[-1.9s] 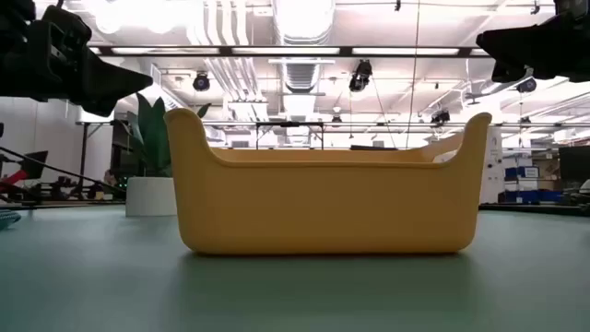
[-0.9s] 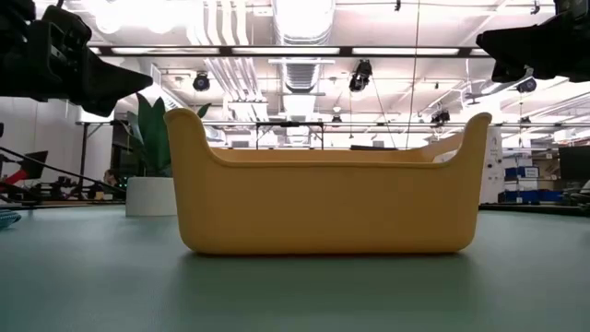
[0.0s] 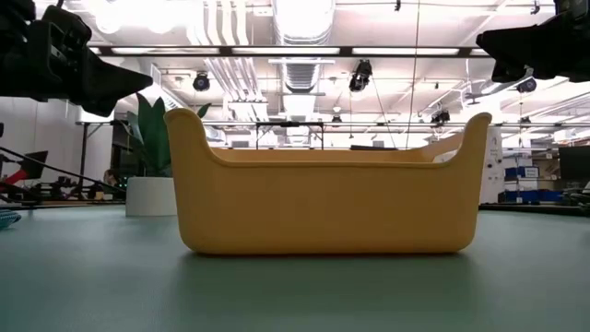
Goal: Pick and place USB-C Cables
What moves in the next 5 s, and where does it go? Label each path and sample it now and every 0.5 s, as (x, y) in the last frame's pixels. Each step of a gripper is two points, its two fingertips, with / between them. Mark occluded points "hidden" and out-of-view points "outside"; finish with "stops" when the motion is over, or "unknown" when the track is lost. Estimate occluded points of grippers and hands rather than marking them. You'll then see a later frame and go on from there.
robot's left gripper: (147, 86)/(147, 86) (147, 86)/(147, 86) (147, 86)/(147, 86) (147, 86)/(147, 86) (147, 86)/(147, 86) (147, 80)/(147, 80) (144, 38)/(144, 38) outside outside outside outside
robot's right gripper: (481, 50)/(477, 52) (481, 50)/(477, 52) (481, 50)/(477, 52) (481, 51)/(477, 51) (481, 51)/(478, 51) (481, 50)/(477, 52) (477, 31)/(474, 35) (453, 41)/(452, 45) (412, 36)/(413, 39) (402, 71)/(404, 72) (397, 103)/(397, 103)

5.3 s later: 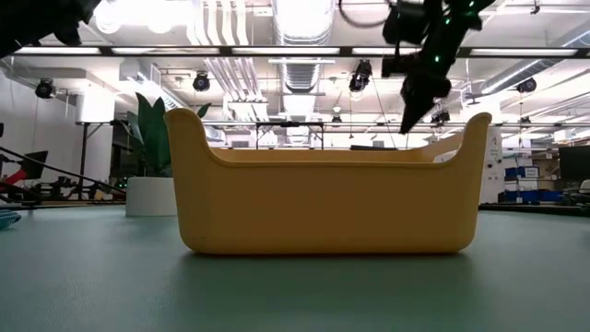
green braided cable bundle: hidden hidden hidden hidden hidden hidden hidden hidden (367, 109) (340, 63) (339, 43)
robot's right gripper: (407, 137)/(407, 137) (415, 179)/(414, 179) (426, 195)/(421, 193) (435, 209)/(430, 206) (436, 214)/(434, 213) (434, 213)/(433, 213) (423, 199)/(423, 199) (385, 151)/(385, 151) (364, 103)/(364, 103) (334, 55)/(334, 56) (331, 33)/(331, 35)

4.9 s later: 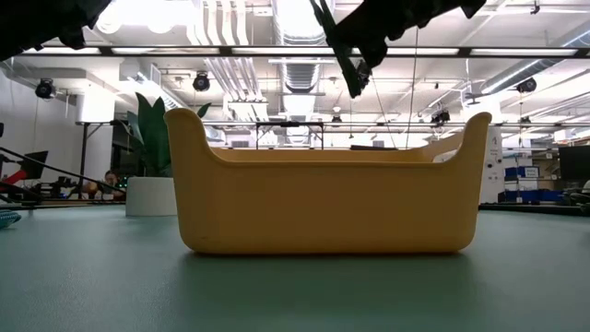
green braided cable bundle: (337, 44) (344, 37) (337, 40) (328, 35) (326, 22) (331, 47) (336, 73) (334, 85) (327, 94) (319, 106) (310, 119)
robot's right gripper: (331, 35)/(331, 37) (328, 10)/(328, 12) (320, 29)/(320, 31) (319, 36)/(319, 38) (301, 17)/(301, 20) (281, 10)/(281, 13) (328, 79)/(328, 81) (332, 93)/(332, 94) (320, 99)/(320, 101) (311, 114)/(311, 115) (310, 132)/(309, 133)

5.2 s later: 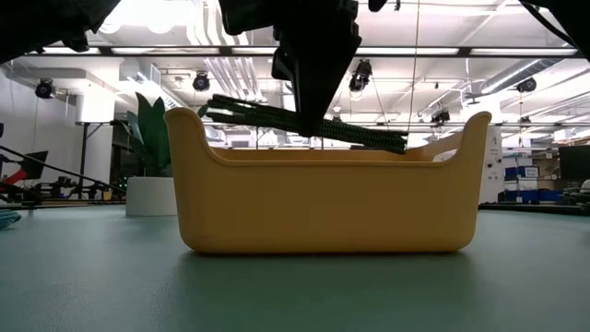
green braided cable bundle: (307, 125) (313, 145) (312, 159) hidden hidden hidden hidden hidden hidden hidden hidden
robot's right gripper: (311, 136)/(310, 136) (311, 151)/(310, 152) (313, 173)/(313, 173) (313, 179)/(313, 179) (315, 188)/(315, 188) (314, 188)/(314, 189) (318, 189)/(317, 189) (320, 194)/(320, 194) stops

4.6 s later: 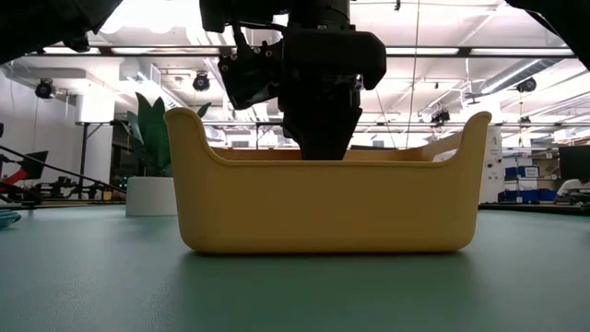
robot's left gripper: outside outside outside outside outside (142, 2)/(142, 2) (179, 24)/(179, 24) (226, 29)/(226, 29) (251, 57)/(251, 57) (239, 40)/(239, 40) (77, 111)/(77, 111)
robot's right gripper: (319, 196)/(319, 197) (318, 194)/(317, 195) (315, 174)/(314, 178) (298, 107)/(296, 113) (299, 63)/(296, 67) outside outside/(356, 1) outside outside outside outside

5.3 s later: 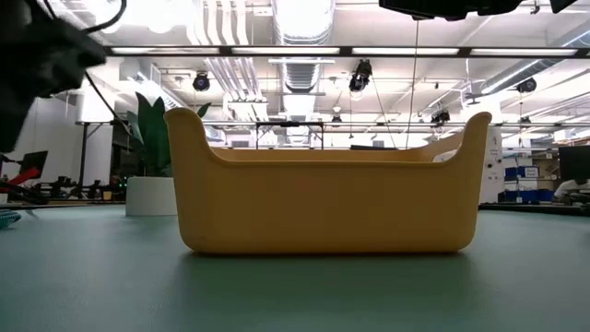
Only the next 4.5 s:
blue braided cable bundle: (7, 219) (7, 219) (7, 219) (7, 219) (7, 219) (8, 219) (12, 219) (15, 201) (27, 132) (67, 52)
robot's left gripper: outside outside outside outside outside outside outside outside (19, 133)/(20, 133) (81, 63)/(81, 63)
robot's right gripper: outside outside/(380, 1) (384, 0)/(381, 2) (383, 5)/(380, 6) (383, 7)/(380, 9) (383, 10)/(380, 11) (383, 11)/(381, 12) (383, 12)/(381, 12) (389, 12)/(386, 13) (411, 10)/(407, 12)

